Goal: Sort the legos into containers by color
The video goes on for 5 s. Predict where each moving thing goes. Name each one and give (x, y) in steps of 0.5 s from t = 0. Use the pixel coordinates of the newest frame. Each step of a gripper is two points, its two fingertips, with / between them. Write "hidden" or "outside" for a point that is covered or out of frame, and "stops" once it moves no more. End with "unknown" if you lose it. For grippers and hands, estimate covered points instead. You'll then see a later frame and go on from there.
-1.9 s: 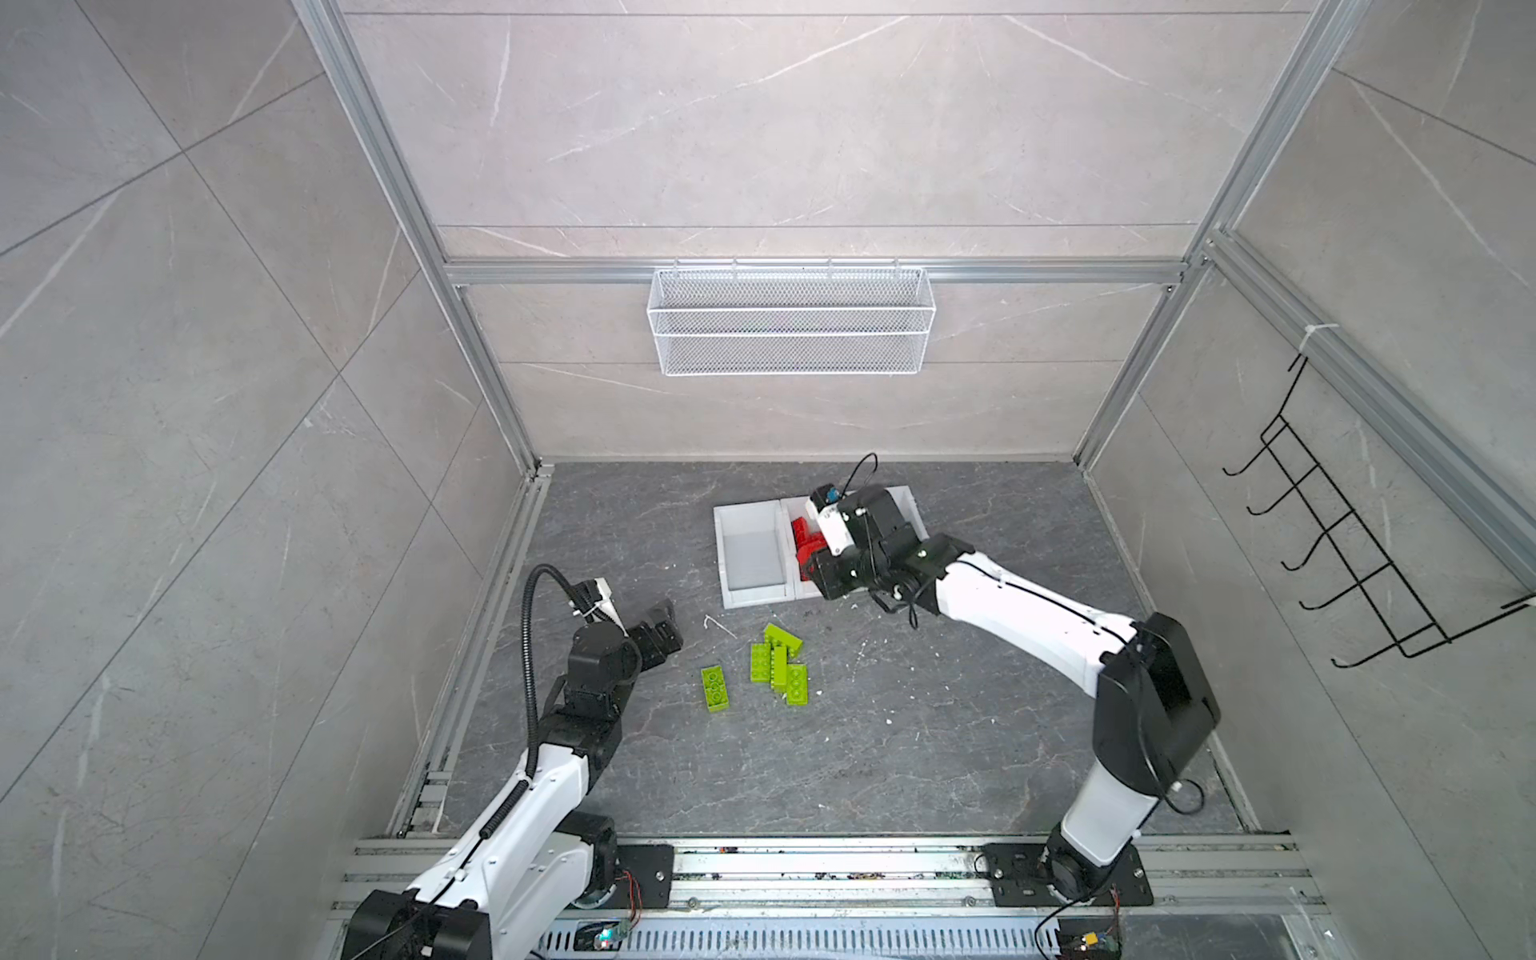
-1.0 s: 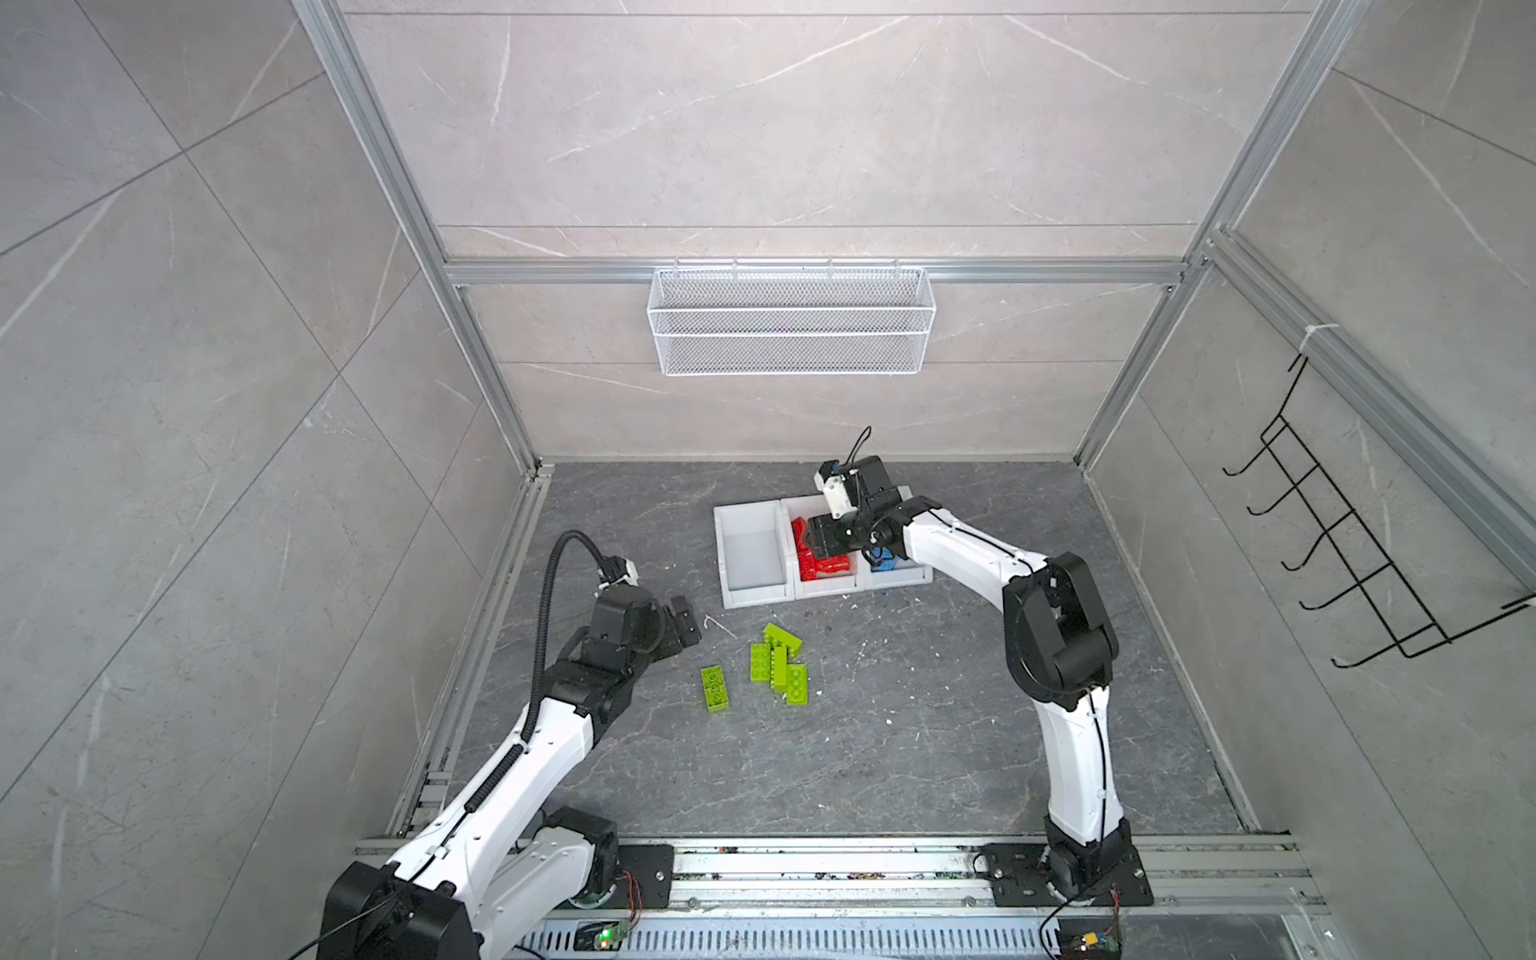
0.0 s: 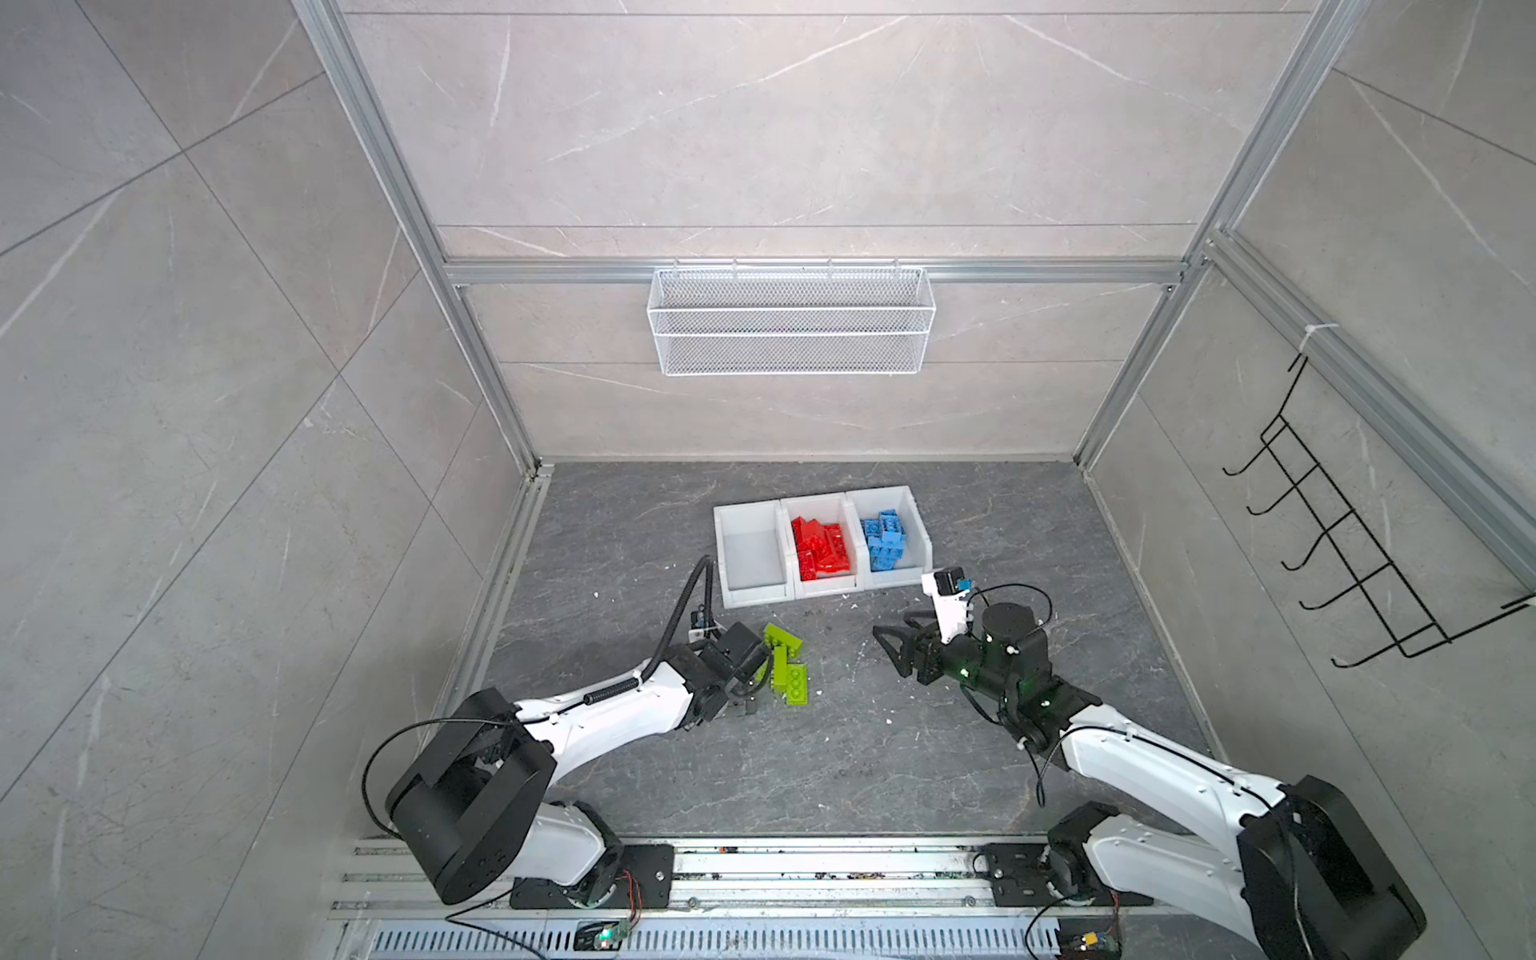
robot's left gripper: (679, 698)/(737, 691) (684, 701)/(734, 695) (690, 699)/(728, 693) (697, 694)/(723, 691) (718, 652)/(739, 651) (743, 577)/(762, 577) (750, 556)/(772, 555) (733, 554)/(771, 554) (748, 644)/(784, 649) (760, 662)/(793, 668) (764, 660)/(794, 665)

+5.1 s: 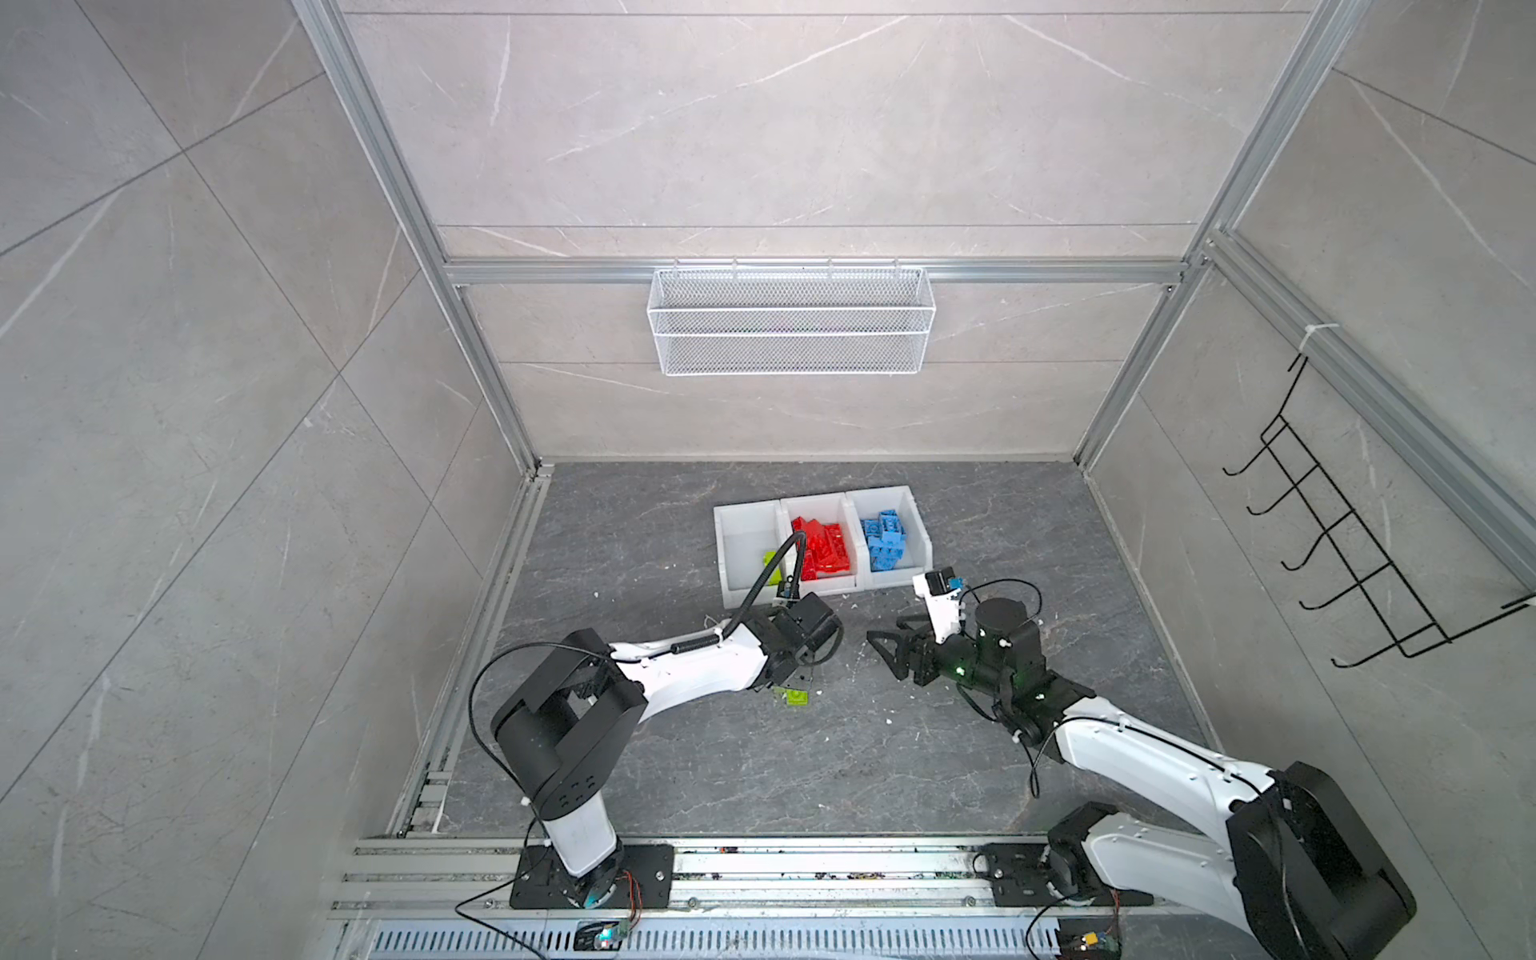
robot's left gripper: (765, 662)/(794, 667) (767, 664)/(789, 667) (768, 662)/(782, 664) (759, 635)/(773, 637) (737, 554)/(752, 556) (753, 548)/(766, 550) (741, 547)/(759, 549) (730, 541)/(760, 545) (725, 620)/(758, 627) (728, 659)/(760, 665) (742, 660)/(773, 666)

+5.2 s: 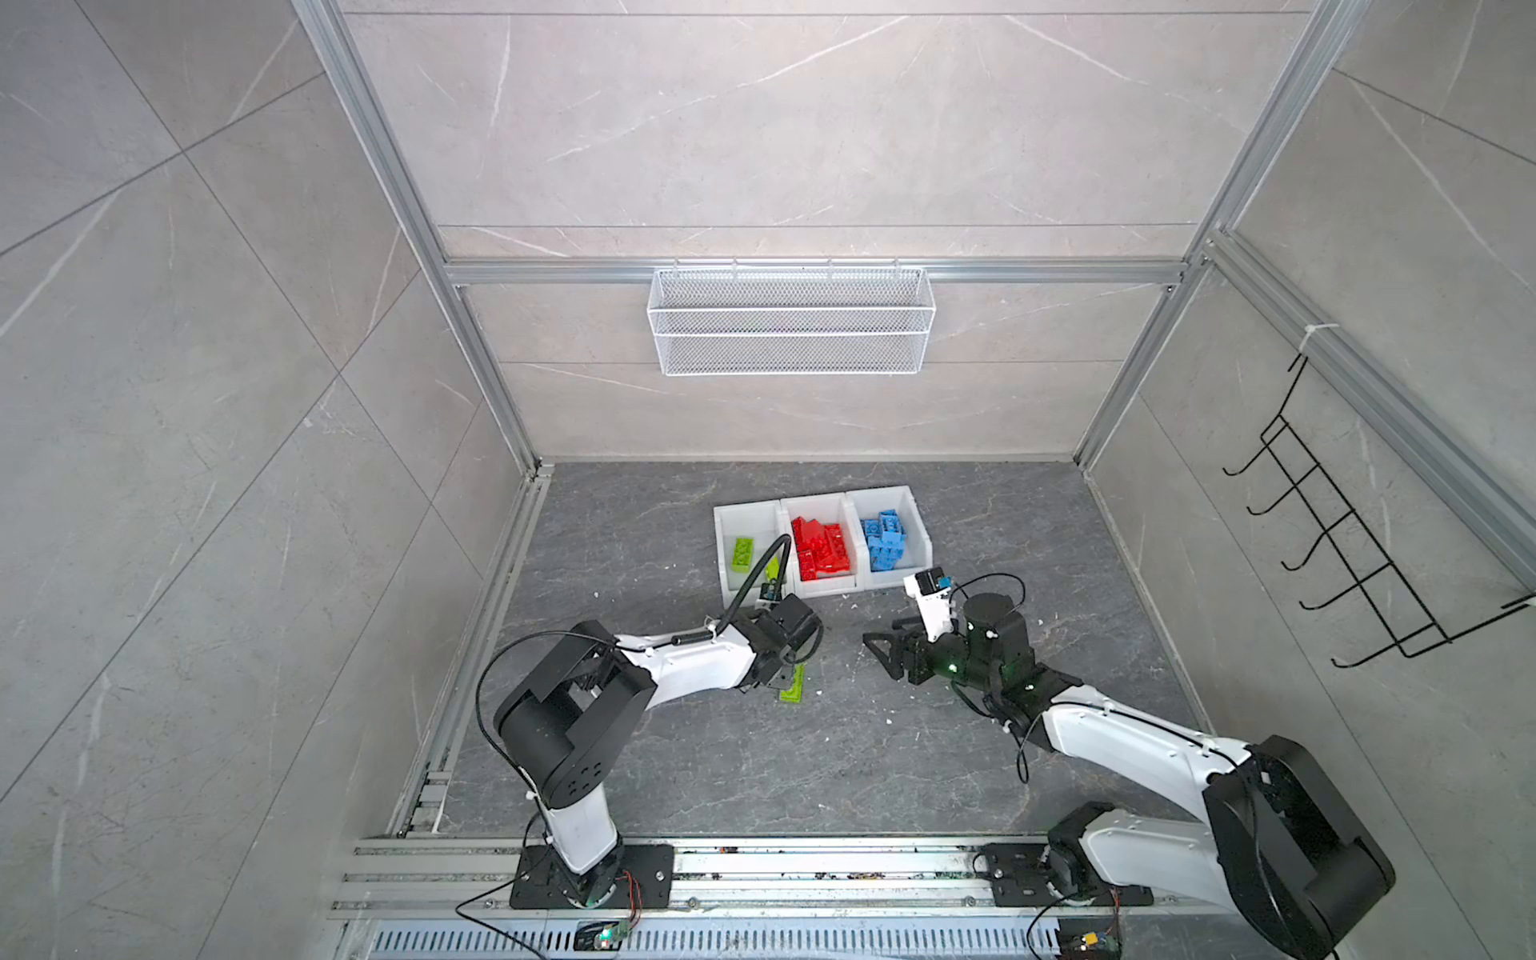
robot's left gripper: (742, 660)/(774, 665) (745, 658)/(771, 661) (744, 656)/(766, 659) (743, 612)/(765, 615) (726, 560)/(749, 562) (705, 608)/(751, 613) (707, 632)/(754, 632) (709, 622)/(754, 617) (716, 622)/(757, 618) (707, 618)/(752, 615) (629, 617)/(692, 601)
robot's right gripper: (864, 638)/(892, 625) (864, 638)/(892, 625) (864, 638)/(892, 625) (863, 639)/(891, 625) (863, 638)/(891, 625) (861, 639)/(889, 626) (861, 639)/(889, 626) (861, 639)/(889, 625) (859, 640)/(887, 627) (836, 659)/(859, 640) (770, 647)/(793, 624)

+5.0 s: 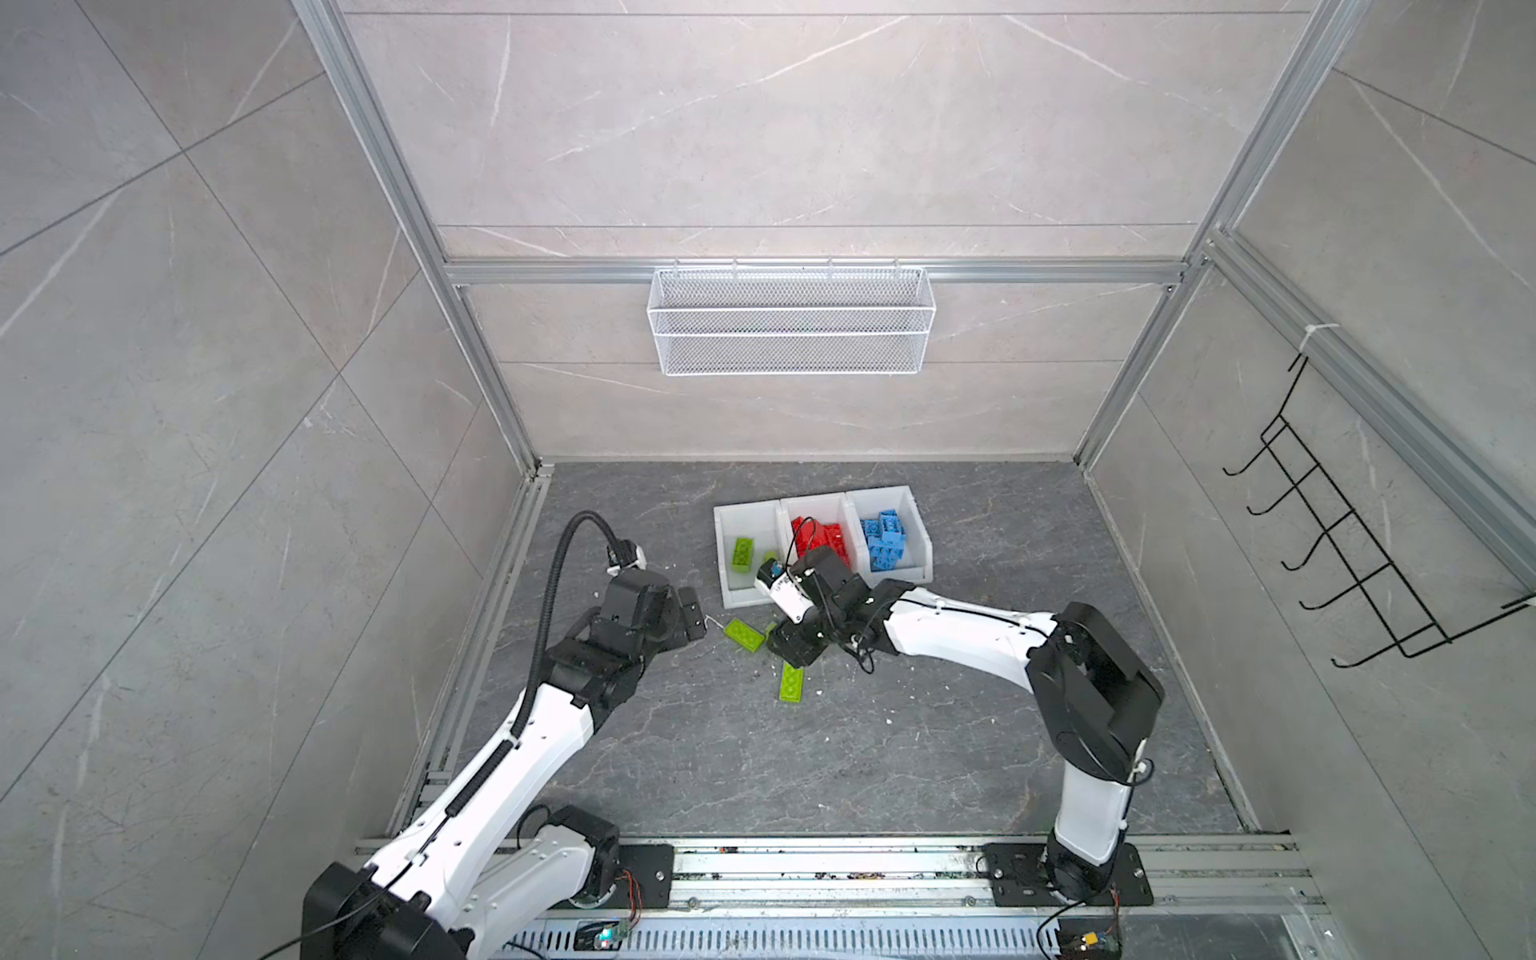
green lego brick: (744, 634) (744, 634) (744, 634) (744, 634) (744, 634) (744, 634) (744, 634) (744, 634) (745, 633) (746, 631) (750, 569)
green lego brick: hidden (782, 638) (774, 610) (757, 549) (757, 559) hidden hidden hidden hidden hidden (756, 574)
robot's left gripper: (629, 617)/(692, 601) (621, 628)/(684, 613) (617, 634)/(681, 621) (615, 636)/(678, 622) stops
robot's right gripper: (770, 647)/(793, 624) (779, 656)/(796, 640) (780, 650)/(790, 640) (748, 551)/(759, 544) (746, 556)/(762, 548) (738, 590)/(763, 573) (748, 638)/(774, 615) (740, 646)/(766, 623) (738, 648)/(758, 628) (745, 643)/(757, 631) (746, 578)/(760, 568)

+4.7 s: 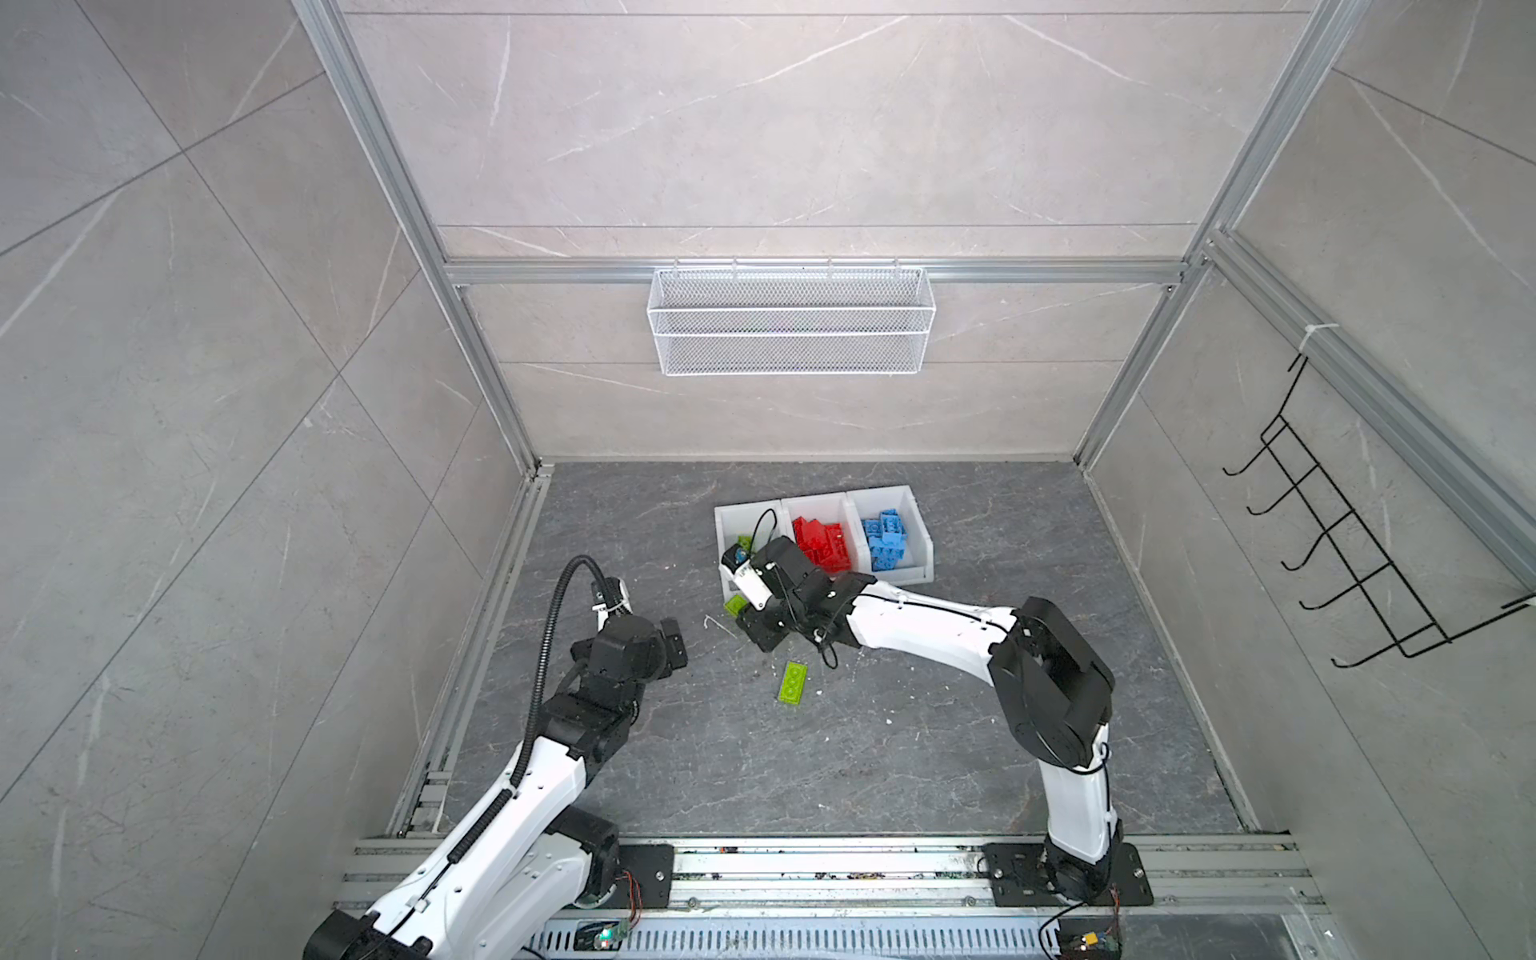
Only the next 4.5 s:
green lego brick: (744, 610) (754, 542) (755, 558) stops
green lego brick: (792, 682) (792, 682) (792, 682) (792, 682) hidden hidden hidden hidden (747, 562) (744, 562)
robot's left gripper: (606, 639)/(670, 623) (605, 638)/(669, 623) (604, 637)/(668, 621) (604, 638)/(667, 622) (592, 641)/(656, 622) (589, 645)/(653, 626) (589, 645)/(654, 626) (583, 644)/(649, 625) (571, 636)/(637, 619) (537, 628)/(601, 605)
robot's right gripper: (741, 623)/(754, 610) (749, 551)/(763, 542) (744, 560)/(772, 544) (774, 635)/(805, 619) (785, 708)/(820, 690) (765, 701)/(802, 682) (758, 686)/(784, 669) (766, 659)/(781, 650) (743, 541)/(761, 535) (829, 560)/(884, 546)

